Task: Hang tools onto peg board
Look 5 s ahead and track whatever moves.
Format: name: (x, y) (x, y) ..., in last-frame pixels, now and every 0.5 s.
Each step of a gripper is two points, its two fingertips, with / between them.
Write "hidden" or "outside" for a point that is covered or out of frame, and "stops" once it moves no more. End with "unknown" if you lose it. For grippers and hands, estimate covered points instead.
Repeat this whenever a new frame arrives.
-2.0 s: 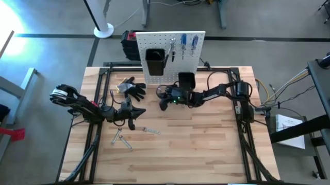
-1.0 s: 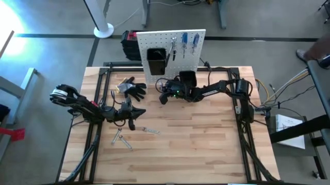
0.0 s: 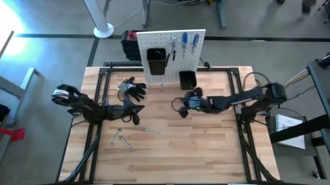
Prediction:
robot's left gripper: (145, 106)/(145, 106) (148, 104)/(148, 104) (148, 98)/(148, 98) (146, 93)/(146, 93) (149, 96)/(149, 96) (146, 111)/(146, 111) (149, 123)/(149, 125) (151, 124)/(151, 128) stops
robot's right gripper: (180, 100)/(180, 100) (191, 98)/(191, 98) (191, 99)/(191, 99) (191, 98)/(191, 98) (191, 99)/(191, 99) (191, 100)/(191, 100) (188, 101)/(190, 99) (187, 104)/(190, 101) (187, 105)/(190, 102) (187, 105)/(190, 101) (184, 106)/(186, 103)

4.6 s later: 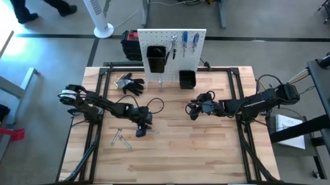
silver wrench: (151, 131) (151, 131) (151, 131) (151, 131) (151, 131) (151, 132) (156, 129) (157, 125) (158, 125) (158, 125) (160, 124)
robot's left gripper: (150, 126)/(150, 129) (151, 125)/(150, 128) (154, 123)/(154, 127) (160, 119)/(160, 122) (150, 127)/(150, 131) (145, 128)/(144, 131) (150, 129)/(150, 129) (155, 125)/(155, 125) (156, 123)/(156, 123) (151, 121)/(152, 122) (150, 117)/(150, 118)
robot's right gripper: (187, 104)/(190, 101) (180, 107)/(183, 104) (177, 112)/(178, 109) (180, 117)/(181, 115) (182, 119)/(183, 117) (183, 116)/(184, 115) (175, 105)/(175, 104) (175, 112)/(175, 111) (169, 121)/(169, 117) (164, 128)/(163, 123) (166, 125)/(166, 125)

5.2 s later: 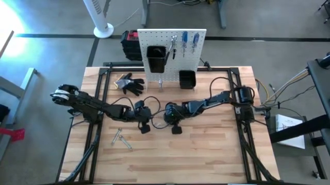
silver wrench: (161, 123) (164, 120) (164, 120) (163, 120) (163, 119) (165, 117) (166, 116) (167, 115) (167, 114) (167, 114) (167, 117)
robot's left gripper: (153, 116)/(153, 117) (159, 113)/(159, 116) (157, 109)/(158, 113) (156, 109)/(158, 114) (155, 109)/(156, 114) (153, 110)/(155, 114) (157, 118)/(157, 120) (160, 122)/(160, 126) (160, 121)/(160, 125) (161, 120)/(161, 123) (160, 117)/(161, 120)
robot's right gripper: (167, 123)/(167, 123) (170, 117)/(170, 117) (171, 120)/(170, 116) (170, 119)/(169, 116) (170, 116)/(170, 116) (172, 113)/(172, 113) (174, 114)/(174, 111) (174, 116)/(174, 109) (172, 111)/(173, 105) (171, 112)/(171, 106) (172, 119)/(172, 115)

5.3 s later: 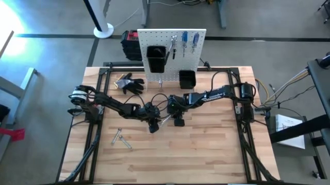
robot's right gripper: (172, 118)/(172, 116) (173, 115)/(173, 115) (167, 115)/(168, 112) (169, 117)/(169, 114) (172, 114)/(172, 114) (175, 114)/(175, 114) (176, 110)/(176, 110) (174, 113)/(174, 113) (172, 114)/(172, 114) (171, 116)/(171, 116) (171, 116)/(171, 116)

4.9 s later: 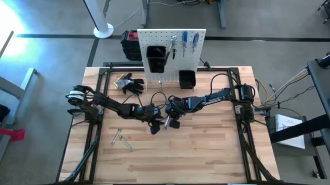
robot's left gripper: (163, 118)/(165, 123) (162, 123)/(164, 127) (165, 126)/(166, 128) (165, 125)/(166, 126) (163, 124)/(165, 127) (163, 120)/(166, 126) (164, 120)/(166, 123) (165, 121)/(166, 124) (165, 122)/(165, 122) (157, 116)/(157, 117) (159, 121)/(160, 122)
robot's right gripper: (171, 116)/(171, 116) (169, 115)/(169, 115) (168, 115)/(168, 115) (170, 115)/(170, 115) (172, 113)/(172, 113) (172, 112)/(172, 112) (172, 112)/(172, 112) (171, 112)/(171, 112) (171, 112)/(171, 112) (171, 109)/(171, 109) (169, 109)/(169, 109)

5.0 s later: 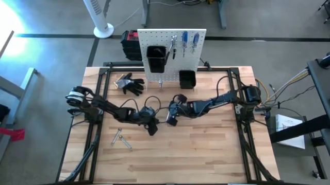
robot's left gripper: (159, 121)/(160, 122) (160, 125)/(161, 128) (160, 124)/(160, 127) (159, 124)/(160, 126) (159, 123)/(160, 126) (160, 123)/(161, 125) (162, 122)/(163, 124) (161, 122)/(161, 124) (159, 123)/(160, 125) (159, 122)/(161, 127) (162, 124)/(163, 129)
robot's right gripper: (169, 109)/(169, 109) (172, 114)/(171, 111) (172, 113)/(169, 108) (174, 113)/(171, 109) (176, 115)/(175, 113) (175, 118)/(173, 113) (176, 118)/(175, 116) stops

